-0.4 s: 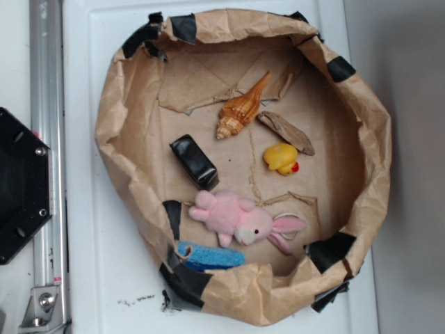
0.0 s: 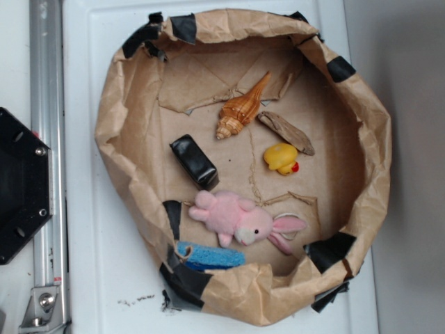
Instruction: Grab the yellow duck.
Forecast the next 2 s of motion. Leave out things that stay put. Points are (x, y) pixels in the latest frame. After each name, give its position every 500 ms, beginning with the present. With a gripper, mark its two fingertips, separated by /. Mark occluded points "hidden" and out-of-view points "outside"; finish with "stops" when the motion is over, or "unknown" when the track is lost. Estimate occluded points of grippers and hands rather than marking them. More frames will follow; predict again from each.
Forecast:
yellow rubber duck: (281, 159) (281, 159) (281, 159) (270, 159) (258, 159)
black robot gripper: outside (165, 115)/(165, 180) (240, 120)/(240, 180) (247, 129)/(246, 178) (254, 139)/(253, 176)

